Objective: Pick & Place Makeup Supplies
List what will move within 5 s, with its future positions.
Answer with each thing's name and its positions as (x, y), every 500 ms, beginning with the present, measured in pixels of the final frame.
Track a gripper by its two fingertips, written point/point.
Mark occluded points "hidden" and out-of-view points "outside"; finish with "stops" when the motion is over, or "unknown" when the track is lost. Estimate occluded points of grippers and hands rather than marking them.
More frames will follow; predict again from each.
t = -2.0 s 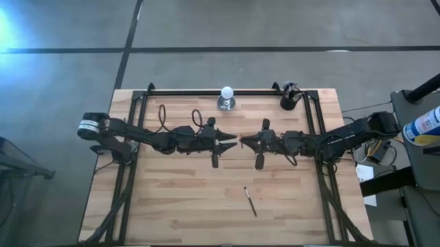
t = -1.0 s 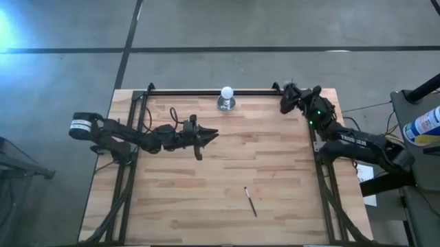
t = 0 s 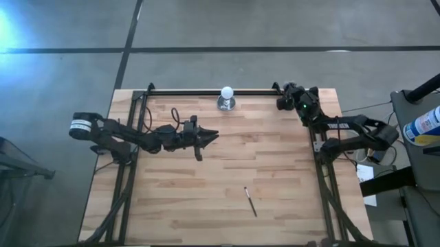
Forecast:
black and silver makeup brush: (250, 202) (250, 202) (250, 202) (250, 202) (250, 202) (250, 202) (251, 202) (245, 191) (237, 178) (221, 157) (221, 146)
robot's left gripper: (218, 132)/(218, 135) (218, 134)/(218, 136) (212, 138)/(212, 138) (211, 140)/(211, 140) (211, 141)/(211, 141) (210, 143)/(210, 143) (210, 143)/(210, 143) (210, 145)/(210, 145) (212, 143)/(212, 143) (206, 143)/(206, 144) (211, 148)/(211, 153)
robot's right gripper: (289, 87)/(291, 86) (289, 88)/(291, 88) (281, 106)/(281, 106) (270, 130)/(271, 130) (251, 155)/(251, 155) (242, 185)/(242, 185) (244, 190)/(247, 188) (244, 186)/(244, 186) (227, 172)/(227, 172) (223, 150)/(223, 150) (222, 140)/(222, 140)

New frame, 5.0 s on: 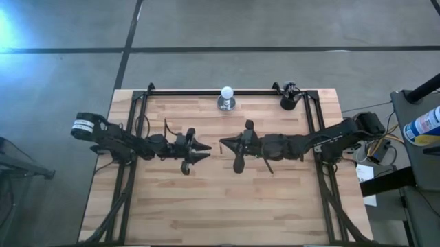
black and silver makeup brush: (221, 146) (219, 144) (218, 145) (215, 155) (209, 182) (210, 205) (214, 221) (215, 227) (216, 221) (217, 199) (219, 177)
robot's left gripper: (211, 148)/(211, 153) (213, 144)/(213, 150) (225, 147)/(225, 153) (224, 151)/(224, 154) (222, 155)/(222, 155) (216, 167)/(216, 167) (203, 184)/(203, 184) (200, 189)/(200, 189) (203, 191)/(203, 192) (202, 182)/(203, 189) (197, 167)/(197, 174)
robot's right gripper: (222, 140)/(222, 140) (220, 137)/(220, 137) (219, 138)/(219, 138) (219, 139)/(219, 139) (222, 145)/(222, 144) (234, 167)/(234, 165) (227, 209)/(226, 202) (229, 224)/(227, 219) (228, 220)/(228, 220) (228, 212)/(228, 212) (228, 187)/(228, 187)

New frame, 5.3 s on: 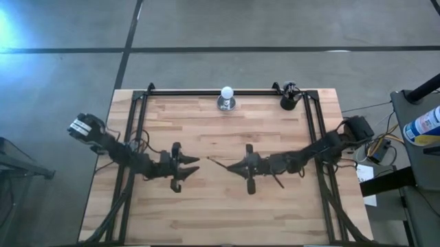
black and silver makeup brush: (220, 164) (218, 164) (217, 162) (221, 159) (228, 157) (228, 156) (250, 134) (280, 104) (294, 89) (296, 85) (296, 85)
robot's left gripper: (199, 160)/(199, 167) (208, 153)/(207, 161) (213, 160)/(213, 160) (226, 155)/(226, 156) (231, 154)/(231, 154) (231, 151)/(231, 154) (219, 141)/(219, 147) (213, 125)/(213, 125) (208, 121)/(208, 121) stops
robot's right gripper: (228, 169)/(228, 169) (225, 167)/(225, 167) (225, 167)/(225, 167) (232, 162)/(233, 156) (227, 160)/(228, 154) (226, 157)/(226, 156) (245, 138)/(245, 137) (283, 100)/(283, 99) (296, 87)/(297, 87) (295, 77)/(296, 77) (296, 81)/(297, 81)

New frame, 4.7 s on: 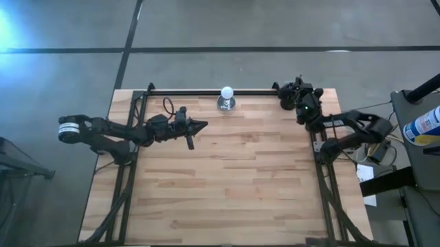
black and silver makeup brush: (297, 84) (295, 86) (292, 89) hidden hidden (291, 93) stops
robot's left gripper: (208, 123)/(208, 123) (207, 123)/(207, 123) (207, 124)/(207, 124) (207, 123)/(207, 124) (207, 125)/(207, 125) (200, 123)/(200, 123) (191, 124)/(191, 124) (183, 128)/(183, 128) (179, 128)/(179, 128) (176, 128)/(176, 128) (175, 131)/(175, 131)
robot's right gripper: (297, 78)/(297, 78) (295, 82)/(296, 82) (292, 85)/(293, 85) (286, 84)/(290, 83) (284, 86)/(284, 86) (271, 106)/(271, 106) (279, 119)/(279, 119) (285, 123)/(285, 122) (284, 119)/(284, 119) (280, 133)/(280, 133) (279, 136)/(279, 136)

